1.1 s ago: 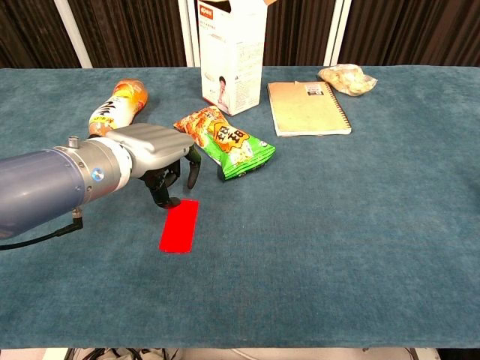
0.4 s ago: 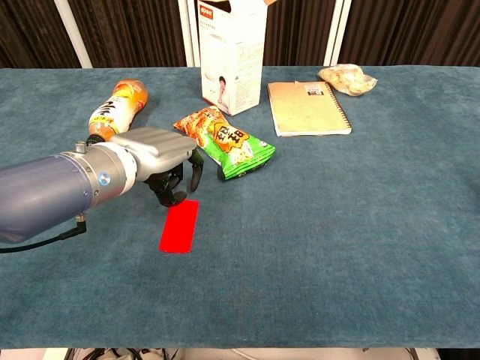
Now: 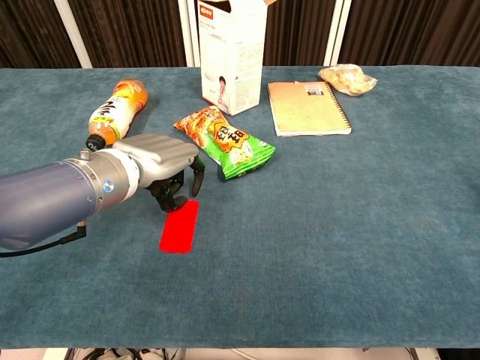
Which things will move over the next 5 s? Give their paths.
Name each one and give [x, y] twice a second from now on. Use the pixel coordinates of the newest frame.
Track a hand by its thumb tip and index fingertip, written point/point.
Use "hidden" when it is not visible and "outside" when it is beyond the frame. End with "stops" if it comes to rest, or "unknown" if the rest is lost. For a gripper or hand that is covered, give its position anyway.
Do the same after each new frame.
red tape strip: [179, 226] [179, 226] [179, 226] [179, 226] [179, 226] [179, 226] [179, 226] [175, 226] [167, 222] [177, 188] [209, 151]
five-fingered robot hand: [185, 200]/[194, 194] [183, 202]/[192, 196] [181, 205]/[191, 199] [182, 207]/[190, 200] [185, 205]/[191, 200] [187, 204]/[191, 201] [185, 202]/[189, 200] [174, 200]/[178, 198] [153, 191]/[158, 189] [164, 154]/[169, 153] [197, 116]/[203, 114]

